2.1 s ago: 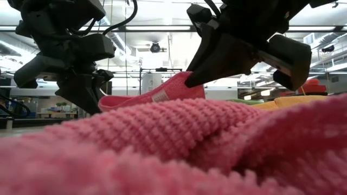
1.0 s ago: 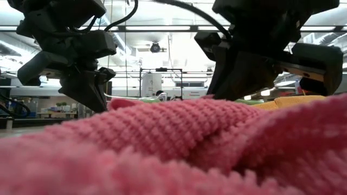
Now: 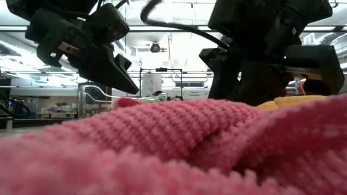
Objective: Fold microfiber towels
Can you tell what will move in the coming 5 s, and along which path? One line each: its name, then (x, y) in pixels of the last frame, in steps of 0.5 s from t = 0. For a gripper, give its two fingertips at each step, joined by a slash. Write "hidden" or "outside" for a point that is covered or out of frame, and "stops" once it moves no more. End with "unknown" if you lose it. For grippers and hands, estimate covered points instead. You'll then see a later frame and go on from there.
rolled pink towel: (164, 116) (163, 117) (163, 117) (163, 117) (163, 117) (163, 117) (164, 116) (164, 116) (168, 111) (170, 97) (162, 80)
robot's left gripper: (136, 92)/(134, 92) (125, 108)/(122, 108) (121, 107)/(118, 107) (122, 106)/(120, 107) (122, 107)/(120, 107) (122, 107)/(119, 107) (122, 107)/(119, 107) (124, 98)/(122, 98) (131, 88)/(124, 88) (130, 77)/(113, 78) (107, 78)/(93, 77)
robot's right gripper: (220, 121)/(206, 114) (209, 99)/(196, 96) (168, 79)/(168, 80) (162, 107)/(159, 98) (182, 117)/(166, 94) (196, 142)/(178, 115) (194, 141)/(182, 122) (189, 133)/(186, 129) (190, 122)/(188, 118) (190, 86)/(189, 85) (182, 68)/(181, 67)

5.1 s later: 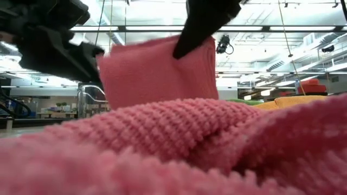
rolled pink towel: (159, 76) (152, 78) (140, 82) (130, 71) (130, 73) (128, 78) (121, 68) (127, 73) (115, 72) (113, 62) (118, 57)
robot's left gripper: (99, 82)/(85, 81) (72, 84)/(59, 83) (52, 82)/(39, 79) (70, 69)/(67, 69) (116, 75)/(115, 75) (112, 70)/(112, 70) (92, 51)/(91, 51) (85, 43)/(85, 43) (83, 30)/(83, 29) (76, 14)/(74, 13) (92, 22)/(91, 22)
robot's right gripper: (177, 58)/(177, 58) (164, 58)/(165, 60) (152, 69)/(154, 70) (132, 58)/(134, 59) (139, 60)/(141, 61) (130, 65)/(132, 66) (122, 54)/(124, 56) (127, 60)/(129, 61) (118, 58)/(120, 59) (114, 47)/(116, 49) (118, 42)/(120, 44)

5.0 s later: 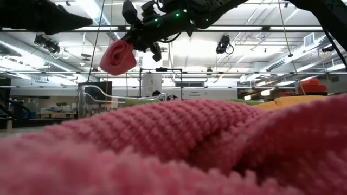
rolled pink towel: (118, 57) (111, 56) (103, 40) (94, 74) (92, 75) (98, 77) (98, 77) (100, 94) (101, 105) (105, 107) (107, 111)
robot's left gripper: (92, 22)/(91, 22) (87, 10)/(84, 8) (84, 1)/outside outside outside (84, 3)/(82, 2) (82, 4)/(80, 2) (82, 6)/(81, 4) stops
robot's right gripper: (118, 42)/(120, 44) (112, 42)/(114, 44) (104, 20)/(106, 23) (93, 59)/(95, 61) (93, 56)/(95, 58) (102, 61)/(103, 63) (101, 56)/(102, 58) (101, 78)/(102, 80) (104, 90)/(106, 92) (104, 91)/(106, 93) (105, 92)/(112, 100)

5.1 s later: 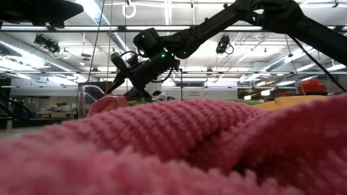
robot's left gripper: (82, 8)/(81, 7) (82, 10)/(81, 9) (91, 31)/(91, 31) (105, 58)/(105, 58) (112, 68)/(112, 68) (106, 90)/(106, 90) (113, 103)/(113, 103) (111, 105)/(111, 105) (120, 119)/(120, 119) (113, 122)/(113, 122) (113, 109)/(113, 109)
robot's right gripper: (105, 91)/(113, 100) (109, 82)/(118, 90) (121, 83)/(129, 85) (140, 59)/(146, 62) (145, 63)/(150, 65) (157, 53)/(162, 57) (153, 50)/(158, 54) (151, 47)/(156, 51) stops

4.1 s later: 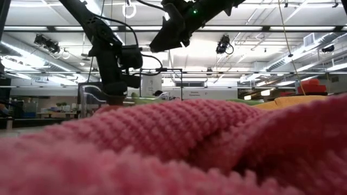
rolled pink towel: (111, 116) (107, 116) (104, 116) (102, 116) (102, 116) (102, 116) (100, 116) stops
clear plastic bin: (125, 108) (123, 108) (121, 108) (120, 107) (120, 107) (120, 107) (115, 107) stops
robot's left gripper: (121, 119)/(121, 119) (111, 122)/(111, 122) (110, 108)/(110, 109) (110, 109)/(109, 109) (111, 116)/(111, 116) (116, 115)/(116, 115) (120, 121)/(119, 121) (119, 111)/(118, 111) (123, 79)/(122, 79) (130, 59)/(129, 59) (117, 55)/(115, 53)
robot's right gripper: (150, 46)/(155, 50) (150, 46)/(155, 50) (151, 46)/(155, 50) (150, 46)/(155, 50) (149, 44)/(153, 48) (147, 41)/(151, 45) (147, 40)/(151, 45) (147, 41)/(152, 45) (159, 54)/(160, 57) (168, 46)/(165, 55) (185, 31)/(179, 42)

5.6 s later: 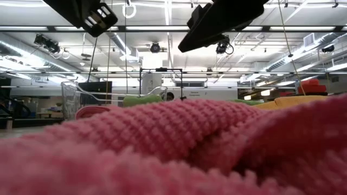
pink towel with white tag: (182, 152) (182, 152) (182, 152) (182, 152) (178, 151) (160, 148) (145, 146) (145, 146) (145, 146) (145, 145) (154, 129)
robot's left gripper: (81, 26)/(76, 22) (72, 24)/(68, 21) (74, 24)/(69, 21) (76, 25)/(72, 23) (76, 24)/(74, 23) (104, 40)/(96, 34) (103, 69)/(90, 64) (76, 102)/(54, 93) (61, 129)/(34, 115) (41, 126)/(37, 125) (89, 50)/(88, 50)
robot's right gripper: (192, 39)/(181, 49) (176, 80)/(163, 85) (183, 92)/(167, 91) (171, 122)/(159, 115) (166, 112)/(163, 110) (173, 54)/(172, 53) (180, 58)/(179, 58) (180, 57)/(179, 57) (183, 65)/(182, 65) (182, 63)/(181, 63) (185, 58)/(184, 59)

